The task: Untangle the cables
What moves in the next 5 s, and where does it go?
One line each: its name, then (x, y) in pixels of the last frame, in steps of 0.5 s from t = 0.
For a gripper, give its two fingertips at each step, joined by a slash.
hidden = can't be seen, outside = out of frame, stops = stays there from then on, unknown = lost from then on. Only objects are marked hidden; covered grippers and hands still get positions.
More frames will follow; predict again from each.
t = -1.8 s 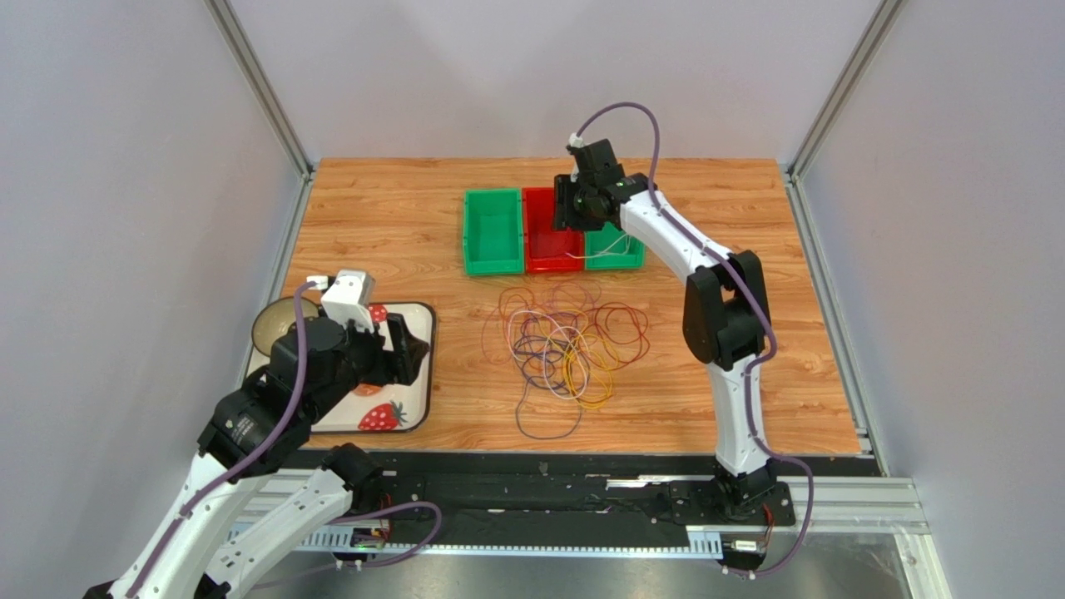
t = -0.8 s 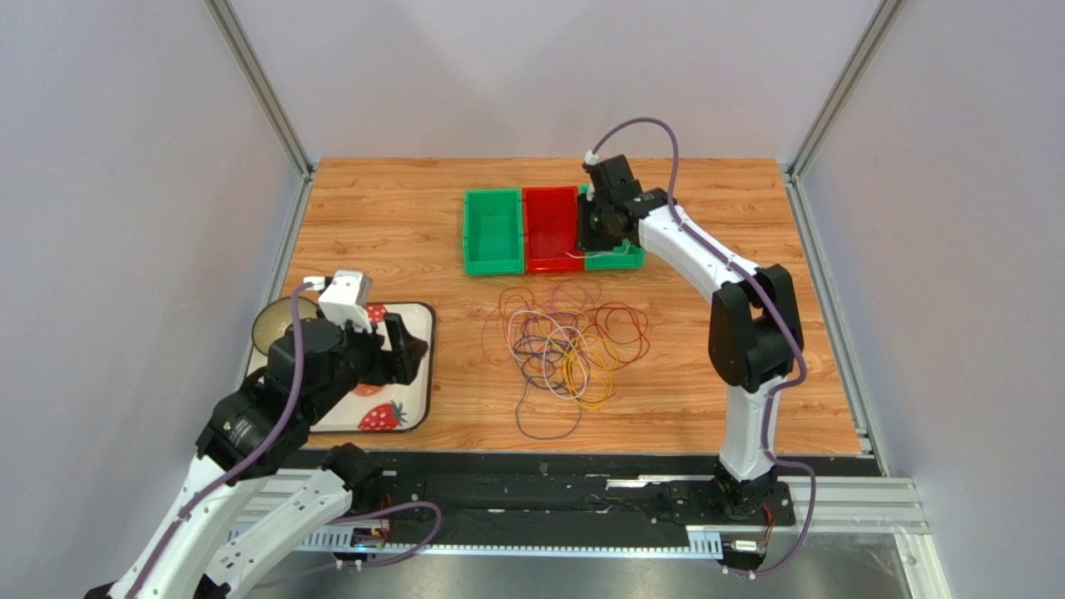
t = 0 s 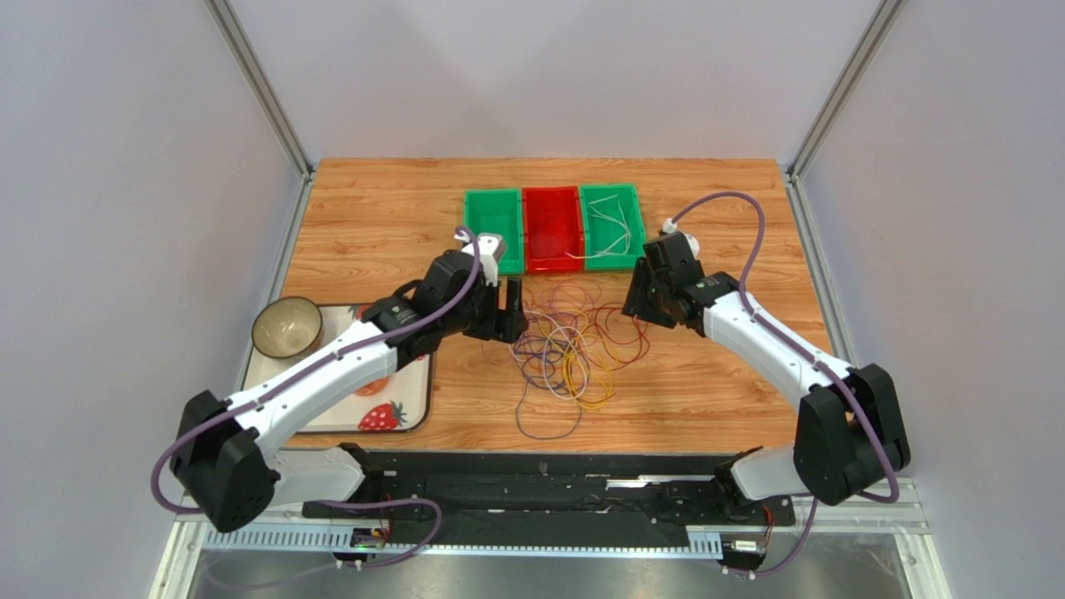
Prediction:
robot's left gripper: (490, 316)/(525, 323) (499, 316)/(536, 323) (520, 334)/(535, 337) (507, 316)/(507, 316) (479, 345)/(500, 348) (476, 337)/(502, 341) (474, 335)/(501, 338) (471, 336)/(499, 339) (469, 333)/(497, 337) (462, 333)/(494, 338) (410, 334)/(447, 339)
robot's right gripper: (625, 310)/(644, 316) (633, 311)/(653, 318) (629, 317)/(648, 323) (629, 319)/(648, 325) (629, 327)/(648, 333) (634, 329)/(652, 334) (640, 328)/(658, 333) (639, 338)/(656, 342) (647, 344)/(648, 345) (648, 342)/(648, 342) (653, 305)/(653, 305)

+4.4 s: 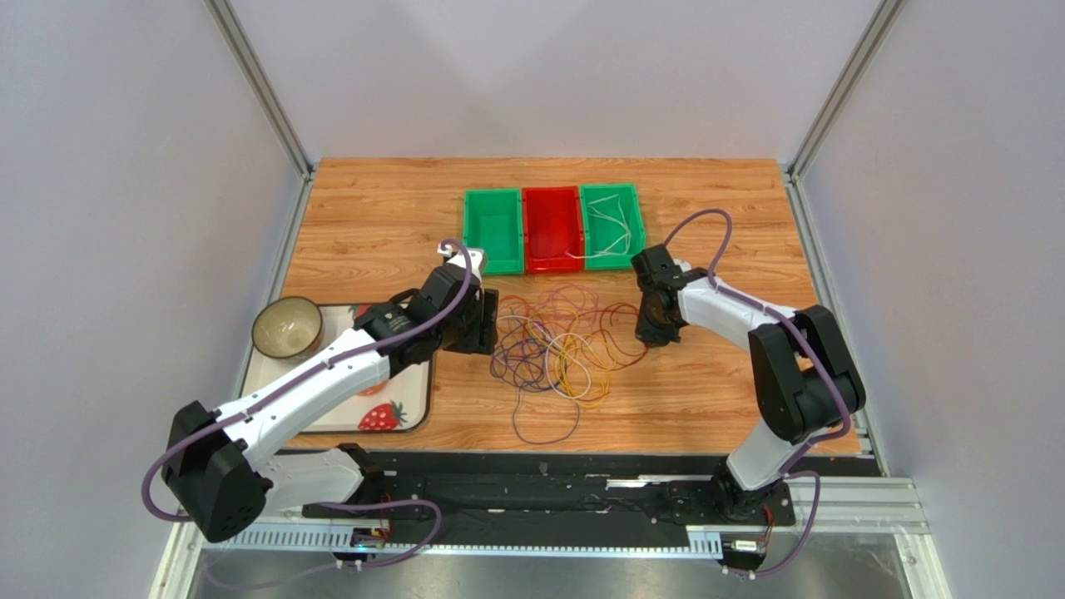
red cable: (616, 333) (621, 325) (628, 305) (626, 249) (620, 215) (633, 277) (638, 320) (642, 331) (640, 329) stops
robot's left gripper: (466, 334)/(495, 338) (419, 333)/(456, 338) (385, 341)/(424, 348) stops
robot's right gripper: (648, 344)/(648, 344) (651, 307)/(651, 307) (660, 266)/(660, 266) (666, 173)/(666, 173) (643, 91)/(643, 91) (664, 230)/(664, 230) (657, 285)/(657, 285) (668, 319)/(668, 319) (653, 319)/(667, 323) (652, 313)/(678, 320) (650, 318)/(667, 322)

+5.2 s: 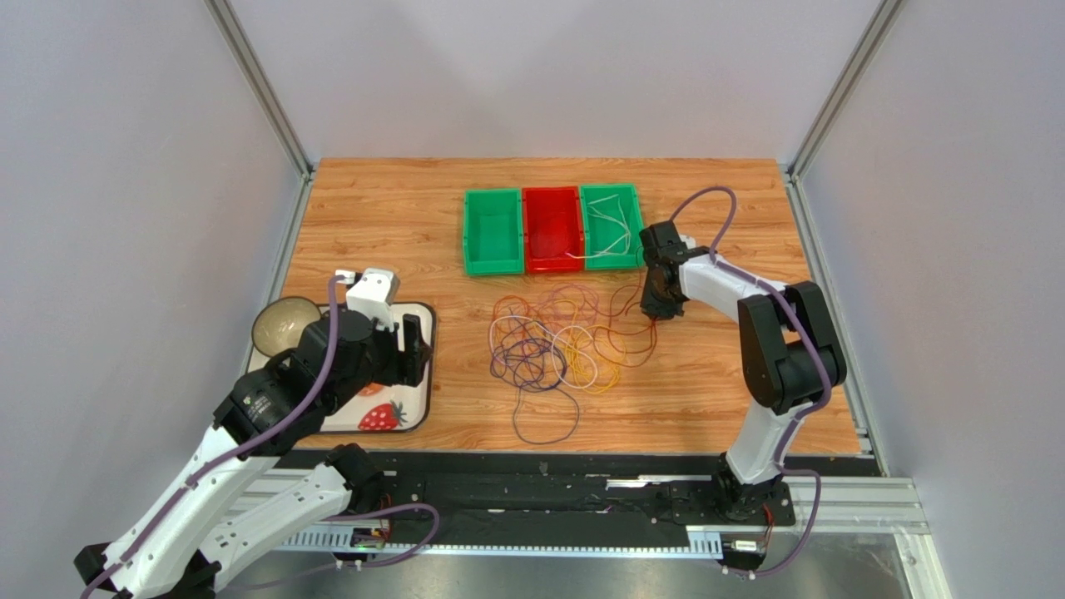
red cable: (629, 324) (621, 323) (606, 302) (596, 261) (567, 214) (544, 197) (549, 195) (559, 200) (555, 205) (551, 209) (561, 209)
robot's right gripper: (652, 317)/(654, 318) (645, 321)/(645, 321) (627, 284)/(627, 284) (621, 228)/(621, 228) (590, 190)/(590, 190) (565, 170)/(565, 170) (570, 168)/(570, 168) (586, 167)/(586, 167) (572, 179)/(572, 179) (557, 194)/(557, 194) (589, 201)/(589, 201)

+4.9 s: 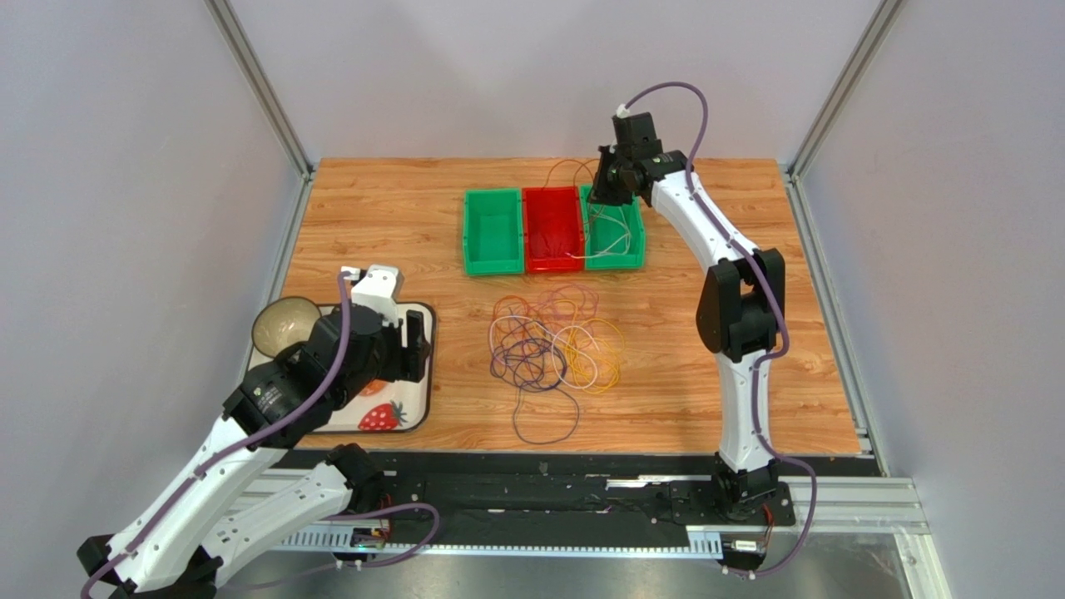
red cable: (562, 208) (553, 215) (554, 211) (548, 224) (549, 234) stops
robot's right gripper: (589, 200)/(589, 200) (575, 205)/(575, 205) (582, 196)/(582, 196) (563, 211)/(563, 211) (560, 226)/(560, 226) (553, 220)/(565, 220) (548, 204)/(572, 205) (550, 203)/(558, 203) (545, 213)/(550, 213) (557, 218)/(558, 218) (554, 221)/(563, 222)

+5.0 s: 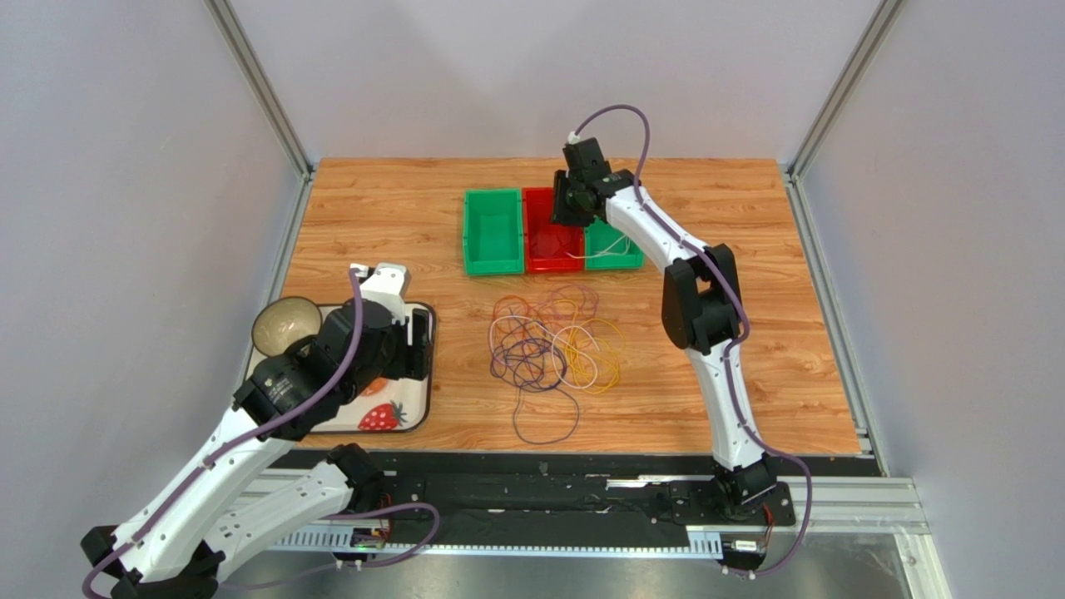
purple cable: (526, 356) (526, 356) (526, 356) (526, 356) (526, 356) (526, 356) (526, 356) (526, 356) (530, 355) (525, 328) (513, 314)
purple cable: (541, 388) (541, 388) (541, 388) (541, 388) (541, 388) (541, 388) (541, 388) (541, 387) (547, 385) (539, 365) (536, 362)
robot's left gripper: (393, 340)/(430, 347) (392, 340)/(429, 347) (444, 329)/(478, 336) (484, 328)/(512, 333) (499, 371)/(524, 378) (513, 382)/(538, 389) (516, 383)/(540, 390) (528, 375)/(549, 381) (542, 379)/(542, 379) (537, 321)/(537, 321) (486, 282)/(486, 282)
robot's right gripper: (553, 221)/(564, 223) (543, 199)/(565, 200) (577, 278)/(598, 280) (587, 303)/(606, 305) stops

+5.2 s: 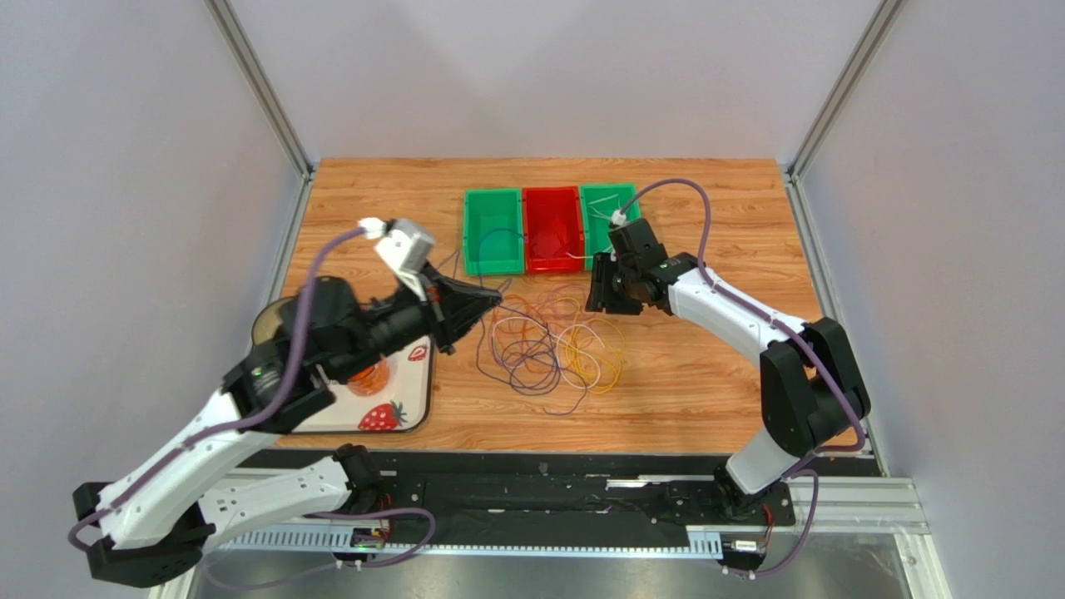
purple cable: (508, 314) (541, 367) (544, 369) (544, 369) (544, 369) (539, 363) (530, 348) (510, 306) (494, 265) (490, 247) (479, 183)
purple cable: (538, 366) (549, 395) (556, 401) (556, 401) (556, 401) (554, 394) (550, 382) (546, 378) (544, 376) (553, 386) (554, 388)
robot's left gripper: (504, 295)/(504, 295) (513, 318)/(544, 334) (488, 349)/(520, 359) (499, 359)/(528, 368) (511, 368)/(521, 371) (514, 358)/(514, 358) (495, 307)/(495, 307) (469, 248)/(469, 248) (432, 197)/(432, 197) (447, 174)/(447, 174) (445, 140)/(445, 140)

